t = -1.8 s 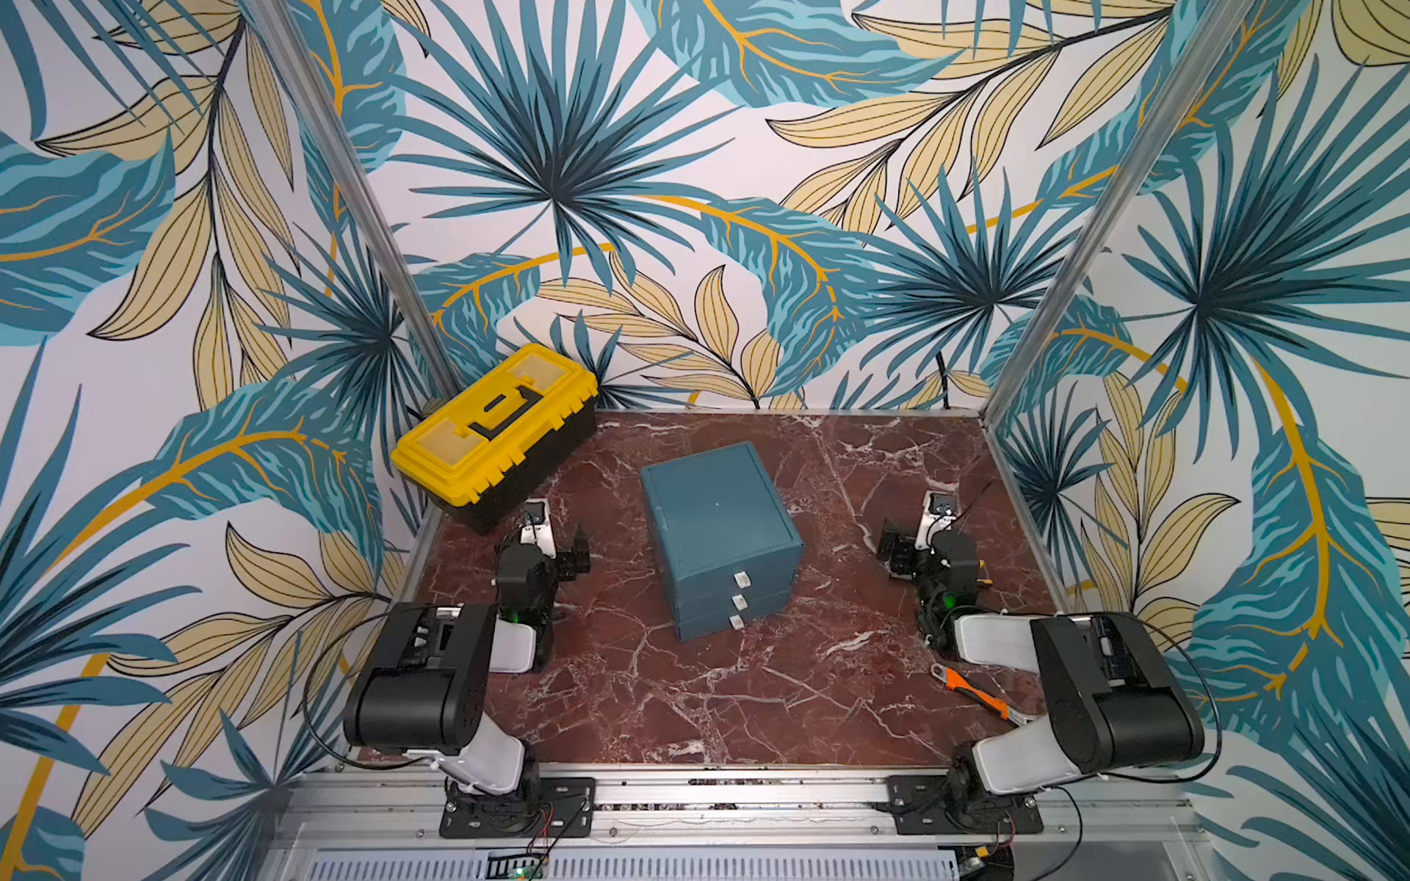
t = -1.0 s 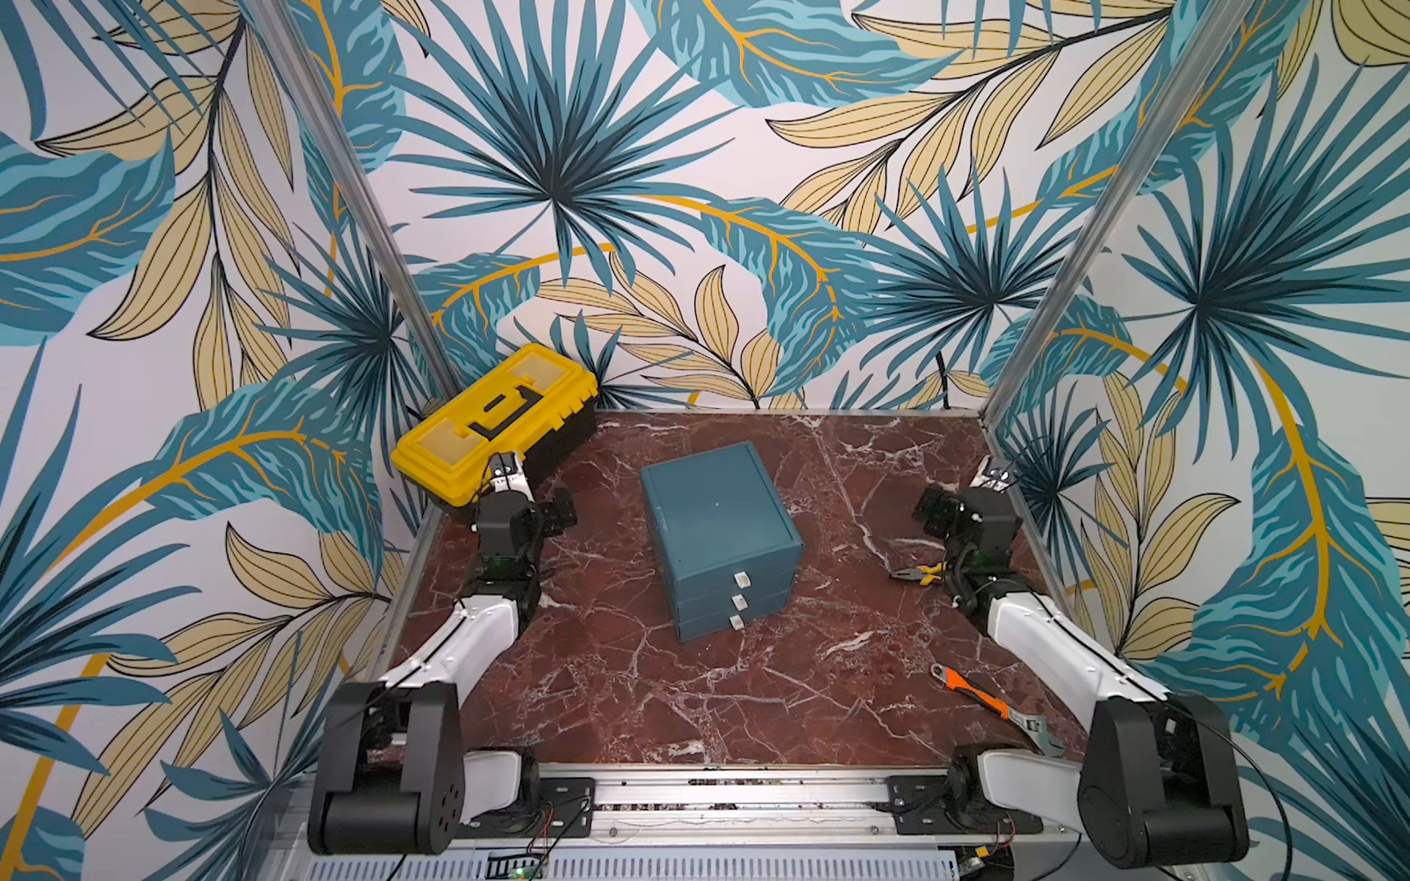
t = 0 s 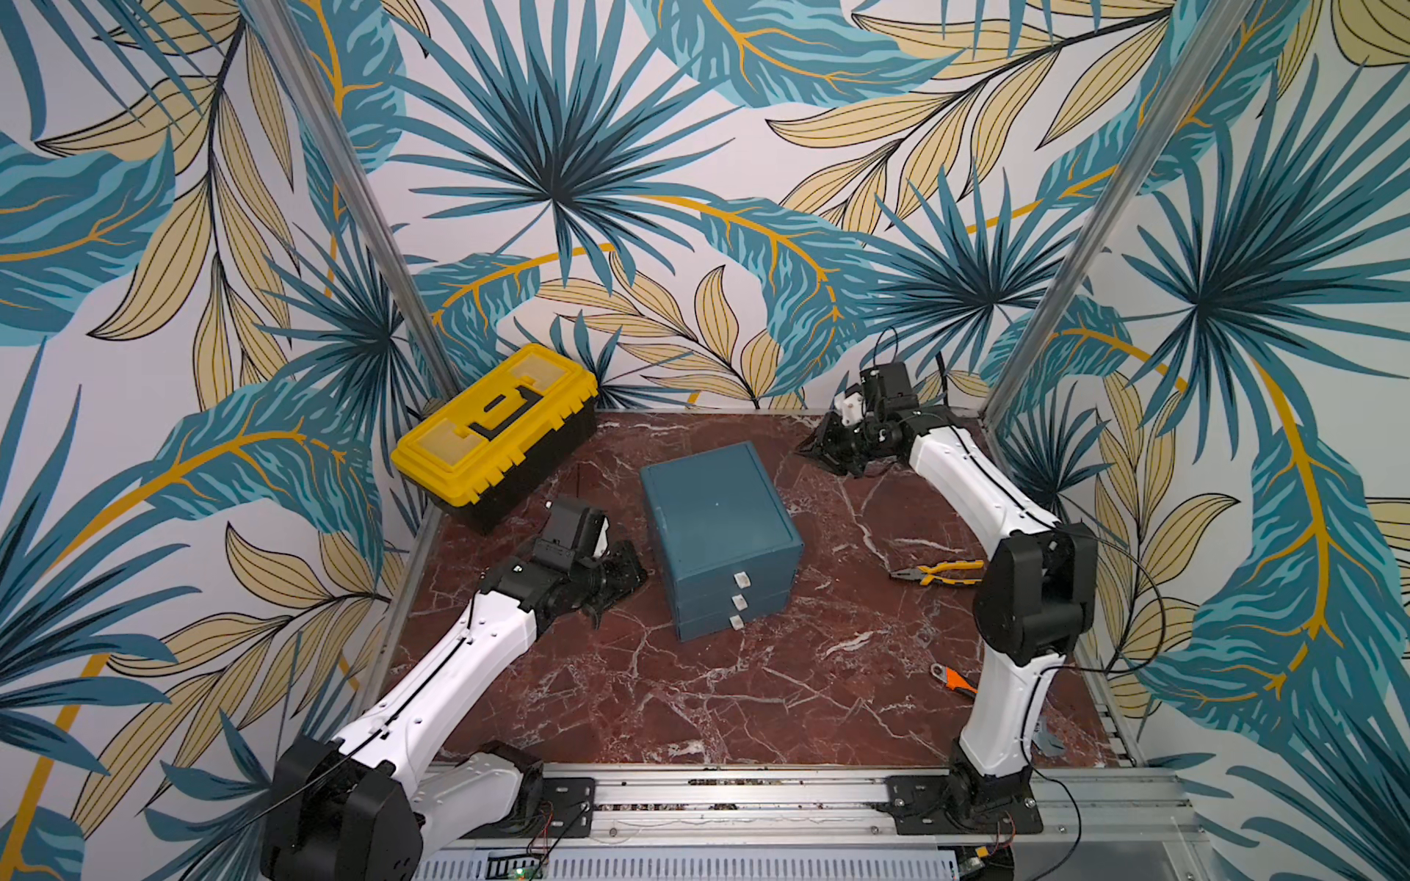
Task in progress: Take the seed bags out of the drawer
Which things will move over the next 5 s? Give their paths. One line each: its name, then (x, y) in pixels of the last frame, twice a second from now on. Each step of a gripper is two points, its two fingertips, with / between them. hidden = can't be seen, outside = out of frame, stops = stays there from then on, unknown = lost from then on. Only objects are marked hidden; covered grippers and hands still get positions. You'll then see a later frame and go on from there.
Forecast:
teal drawer cabinet: (720, 537) (720, 537) (712, 542) (707, 544) (707, 544) (707, 544) (703, 543) (697, 536) (690, 526) (685, 518) (683, 517)
teal drawer with pull tab: (723, 524) (723, 522) (716, 527) (712, 531) (712, 531) (712, 531) (706, 529) (699, 522) (694, 511) (690, 502) (687, 501)
robot's left gripper: (646, 573)/(646, 573) (669, 580)/(669, 580) (670, 581)/(672, 580) (658, 594)/(668, 587) (608, 546)/(619, 541) (628, 468)/(640, 460) (629, 493)/(641, 485) (624, 499)/(637, 490) (624, 470)/(636, 462) (617, 421)/(634, 410) (629, 434)/(645, 423)
robot's right gripper: (797, 450)/(806, 456) (748, 470)/(756, 476) (712, 469)/(719, 475) (691, 471)/(698, 478) (801, 432)/(809, 443) (829, 571)/(832, 573) (785, 553)/(787, 555) (765, 546)/(767, 548) (748, 547)/(750, 548) (768, 558)/(781, 566) (771, 522)/(783, 529)

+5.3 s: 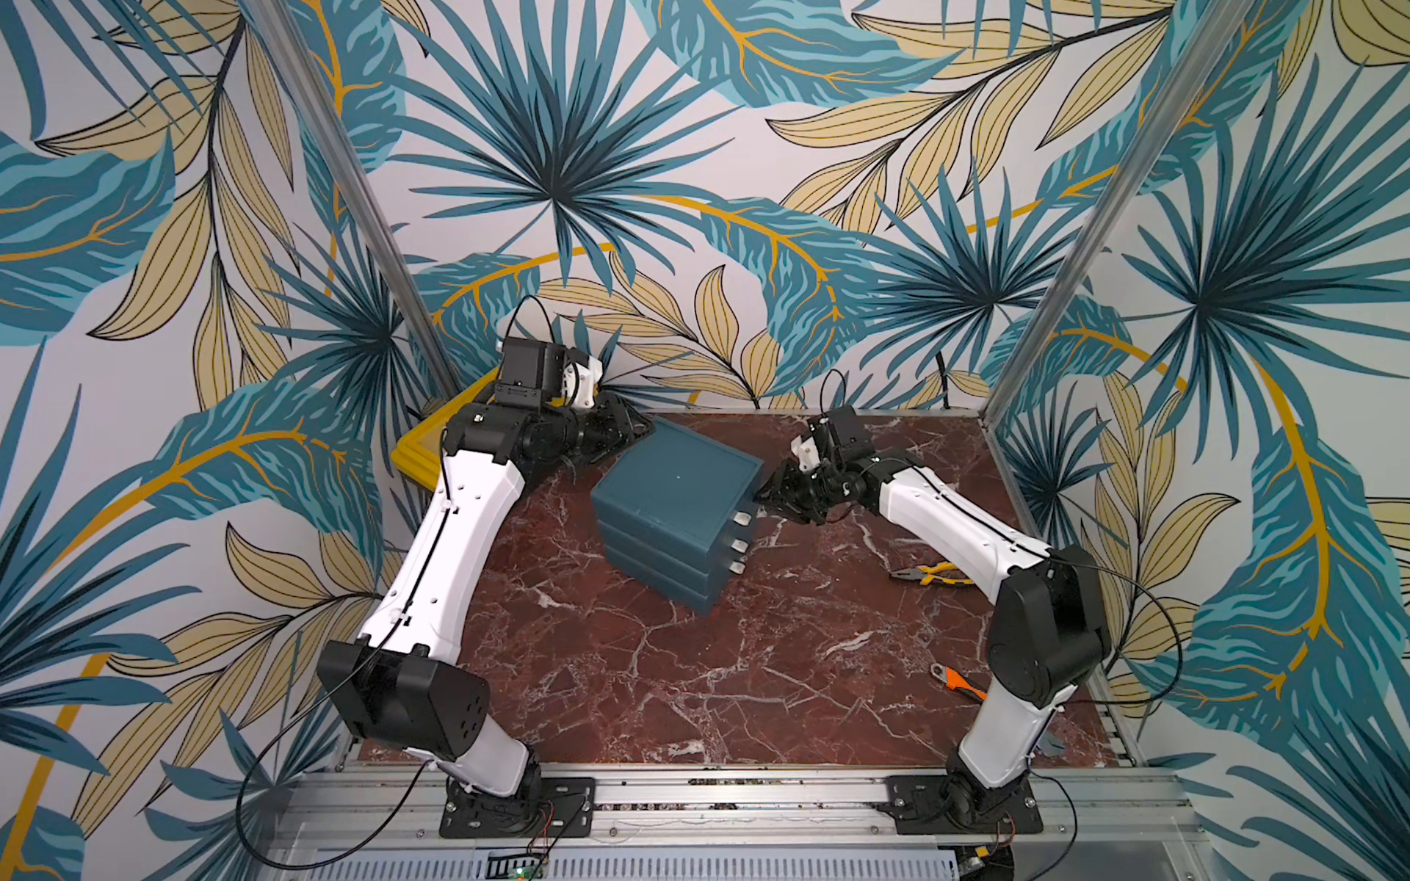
teal drawer with pull tab: (683, 500) (683, 496) (683, 496) (683, 496) (694, 501) (747, 522) stops
robot's left gripper: (640, 437)/(655, 426) (659, 457)/(671, 448) (657, 481)/(668, 473) stops
robot's right gripper: (755, 499)/(767, 507) (768, 517)/(783, 532) (753, 501)/(762, 517) (743, 506)/(749, 517) (755, 520)/(756, 520) (816, 541)/(817, 541) (820, 547)/(820, 547) (823, 551)/(838, 567) (853, 514)/(875, 518) (803, 492)/(822, 493) (775, 498)/(792, 498)

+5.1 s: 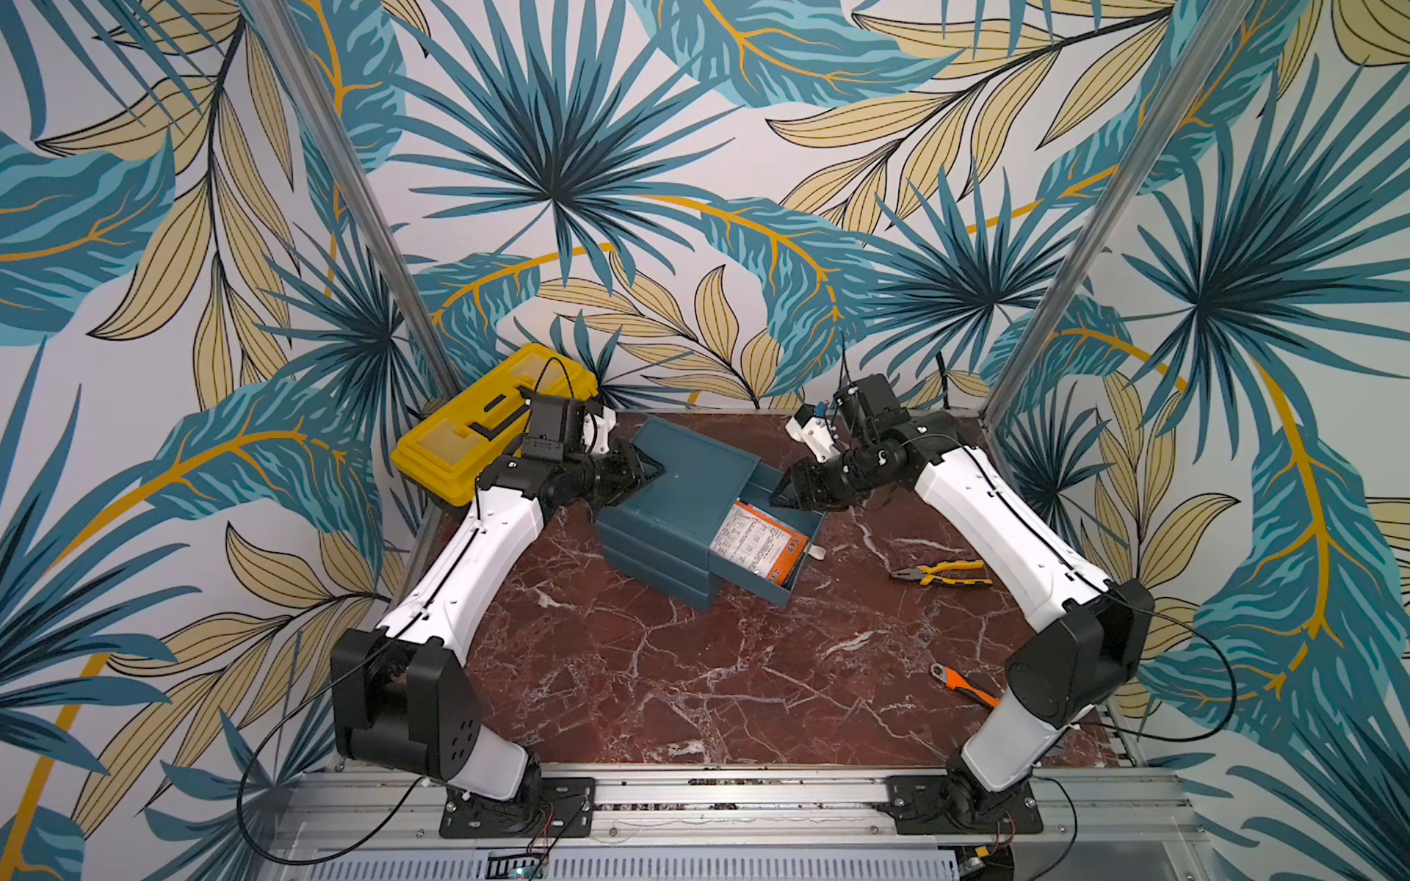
robot's right gripper: (771, 502)/(790, 502) (757, 512)/(779, 510) (756, 506)/(779, 503) (781, 500)/(801, 496) (817, 511)/(840, 518) (815, 513)/(836, 522) (813, 501)/(828, 505) (819, 505)/(826, 506) (825, 509)/(827, 509) (831, 510)/(832, 510) (840, 510)/(841, 511)

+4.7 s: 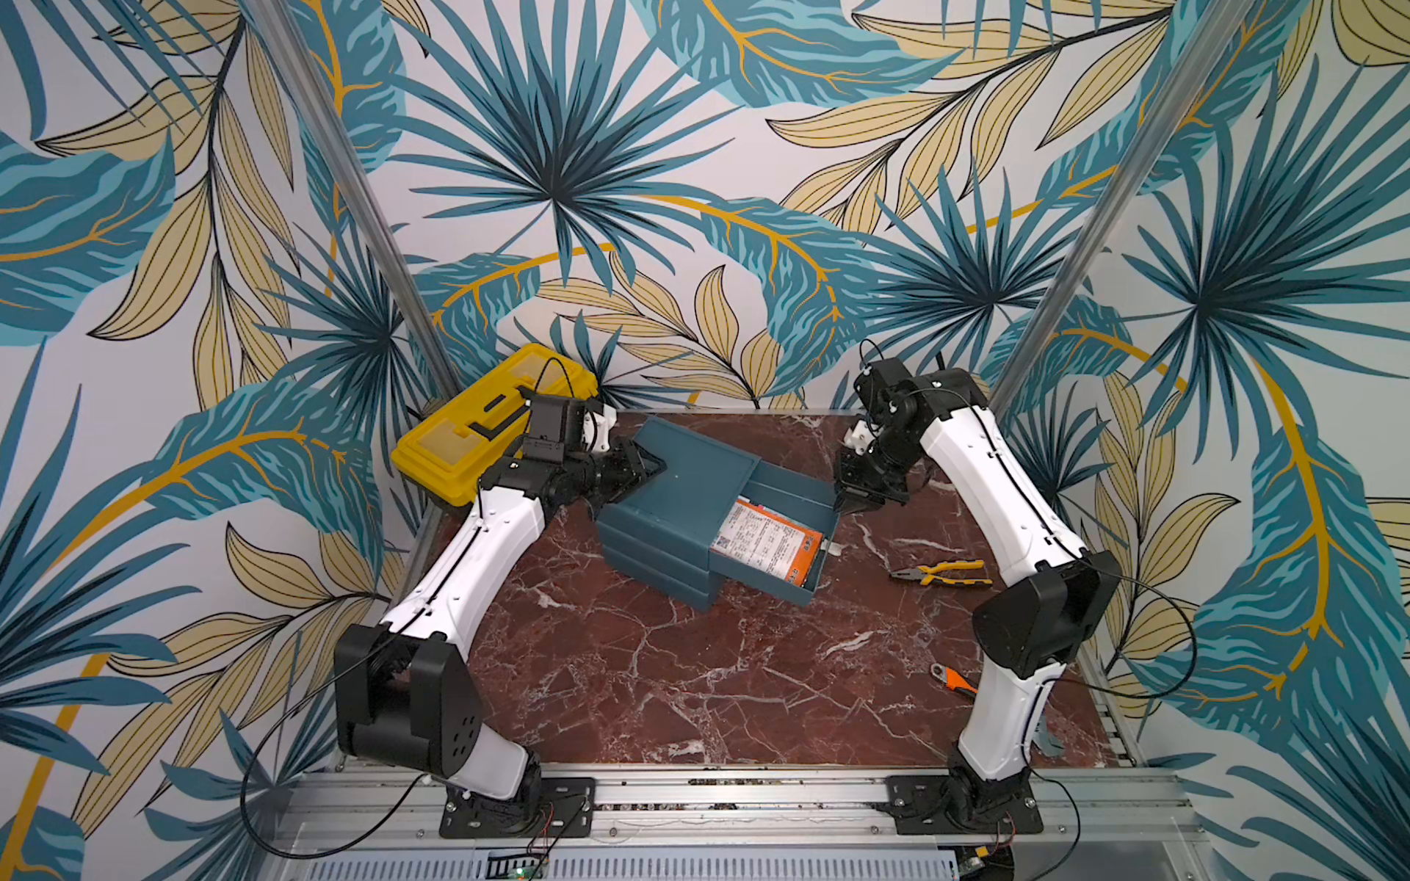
robot's right gripper: (836, 510)/(838, 511) (840, 512)/(841, 512) (832, 517)/(855, 522) (832, 494)/(857, 493) (760, 506)/(781, 498) (756, 515)/(777, 506) (754, 525)/(776, 516) (749, 527)/(768, 521) stops

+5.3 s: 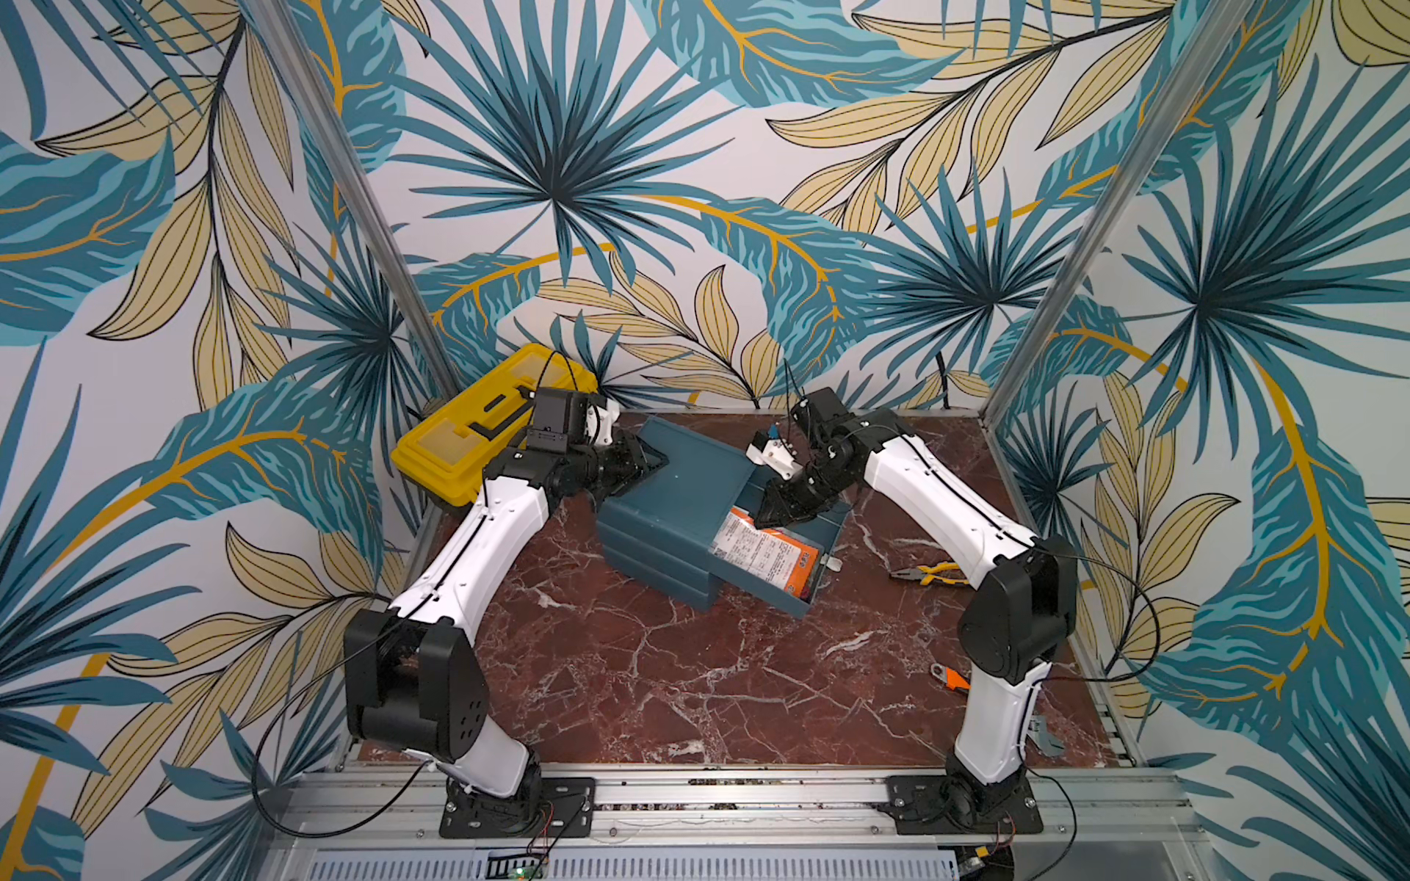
robot's left gripper: (654, 471)/(665, 462) (654, 471)/(665, 462) (636, 471)/(651, 462) (630, 476)/(649, 473) stops

